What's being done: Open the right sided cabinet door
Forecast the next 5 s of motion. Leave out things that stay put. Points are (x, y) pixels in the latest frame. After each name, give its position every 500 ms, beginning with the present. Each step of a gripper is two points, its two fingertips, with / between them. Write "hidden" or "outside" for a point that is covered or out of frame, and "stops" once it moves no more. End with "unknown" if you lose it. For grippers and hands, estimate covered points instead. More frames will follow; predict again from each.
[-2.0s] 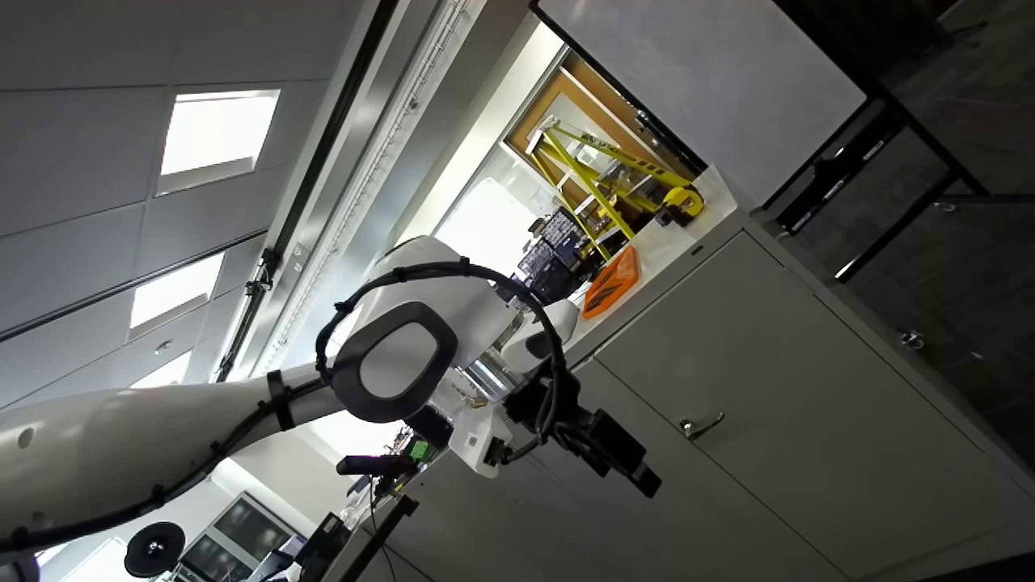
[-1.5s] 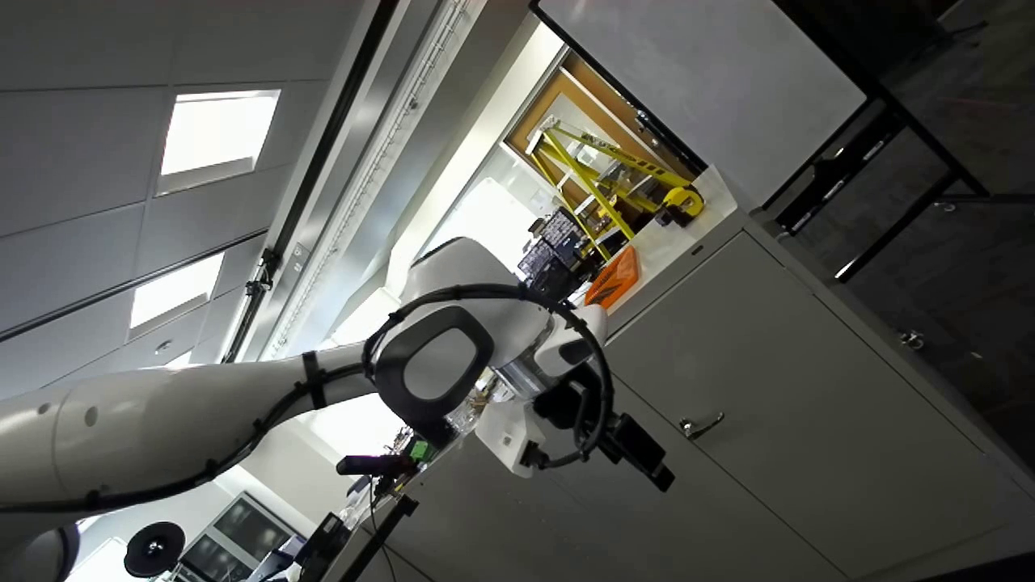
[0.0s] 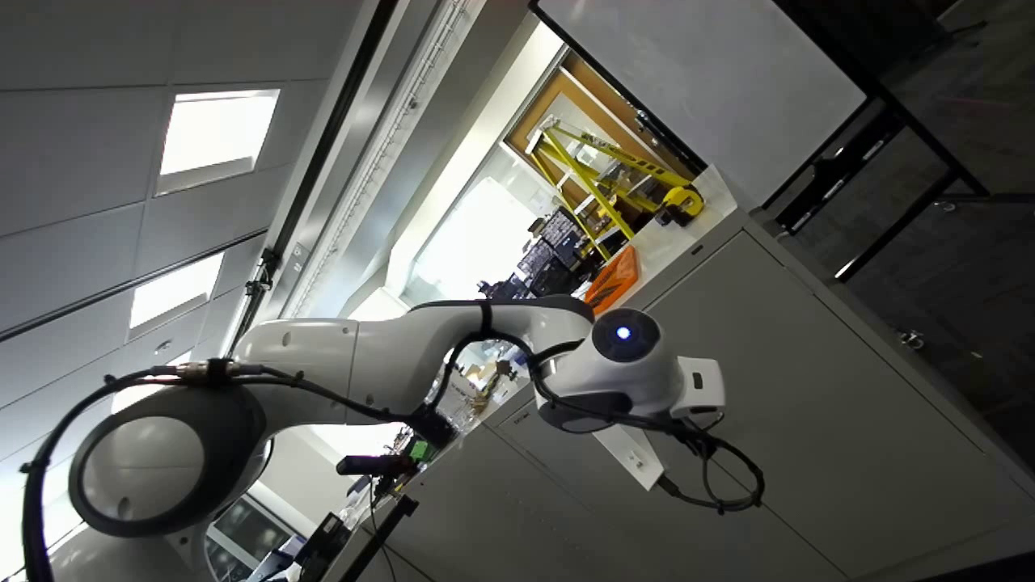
gripper: (700, 449)/(657, 414) (721, 426)/(679, 395) (747, 446)/(704, 418) (732, 447)/(692, 421) (731, 449)/(692, 423) (734, 452)/(699, 425) (743, 448)/(711, 421) (730, 444)/(702, 418) (721, 445)/(693, 420) (719, 435)/(691, 411) (708, 430)/(688, 414)

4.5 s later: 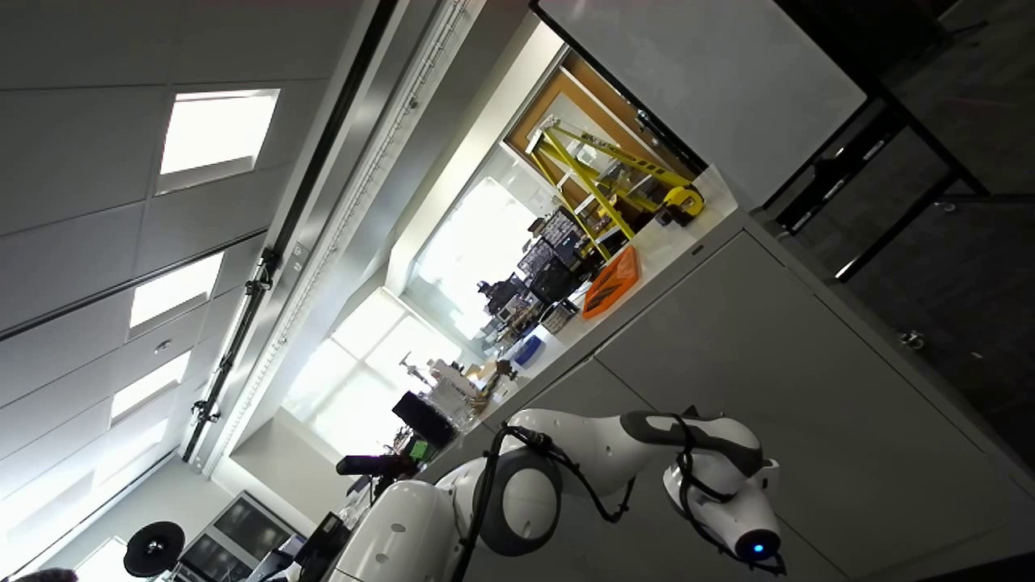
gray metal cabinet door: (796, 412) (796, 412) (796, 412) (796, 412) (798, 416) (801, 423) (810, 430) (822, 435) (832, 437) (841, 439) (847, 440)
gripper: (720, 435)/(692, 411) (708, 430)/(688, 413) (707, 429)/(700, 424) (707, 429)/(701, 424) (710, 435)/(703, 430) (725, 457)/(717, 452) (761, 480)/(750, 473) (811, 480)/(772, 457) (860, 487)/(798, 451) (917, 533)/(839, 477) outside/(938, 564)

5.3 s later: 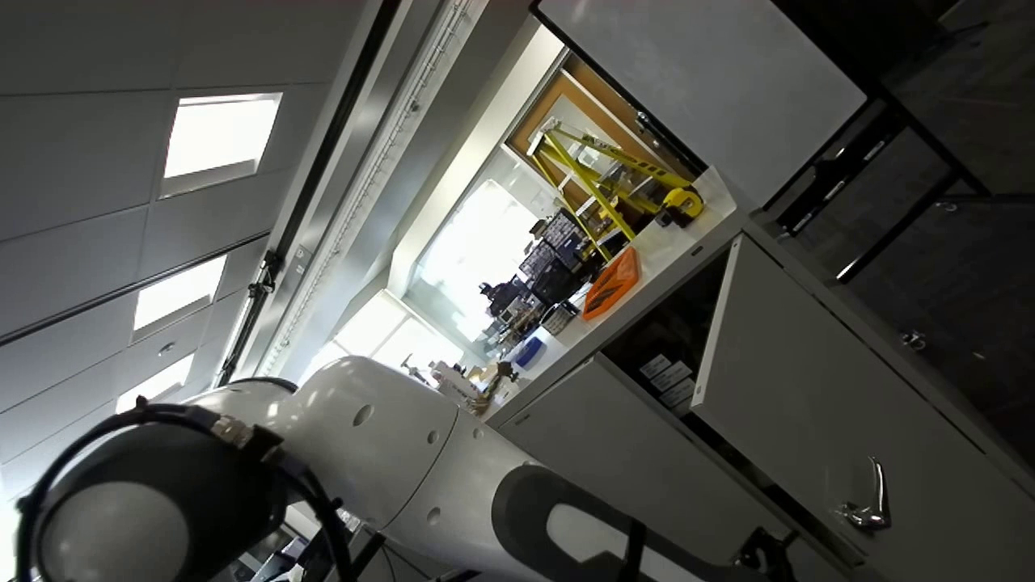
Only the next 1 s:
gripper: outside/(799, 543) (766, 568)/(707, 527) (746, 524)/(690, 498)

